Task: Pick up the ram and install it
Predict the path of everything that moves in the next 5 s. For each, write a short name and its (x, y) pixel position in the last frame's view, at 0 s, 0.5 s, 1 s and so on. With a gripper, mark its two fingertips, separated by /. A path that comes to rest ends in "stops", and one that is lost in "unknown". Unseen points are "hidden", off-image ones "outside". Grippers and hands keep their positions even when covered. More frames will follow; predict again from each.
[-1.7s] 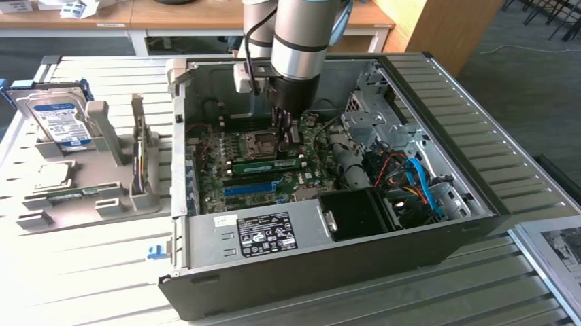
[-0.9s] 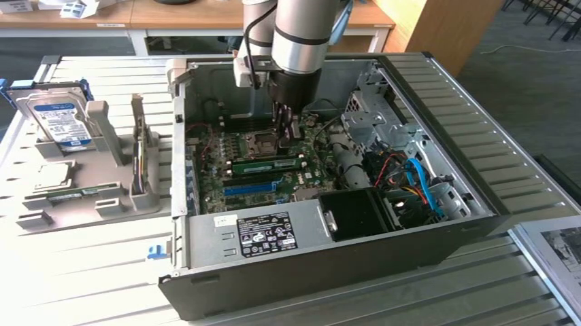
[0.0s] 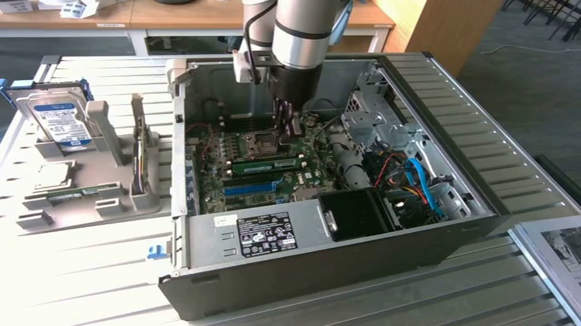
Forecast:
black robot gripper: (283, 150)/(282, 148) (283, 149)/(282, 146) (283, 148)/(282, 145) (283, 146)/(282, 144) (284, 144)/(283, 141) (285, 142)/(284, 139) (285, 139)/(284, 136) (285, 136)/(284, 134) stops

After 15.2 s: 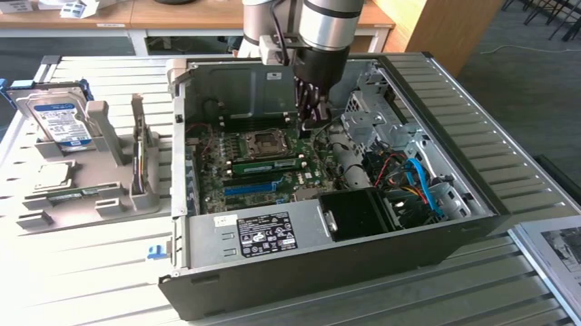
black robot gripper: (304, 138)/(303, 135) (304, 139)/(303, 136) (304, 141)/(303, 138) (303, 142)/(302, 139) (303, 143)/(302, 140) (303, 144)/(302, 142) (302, 146)/(302, 143) (302, 147)/(301, 144) (302, 148)/(301, 146) stops

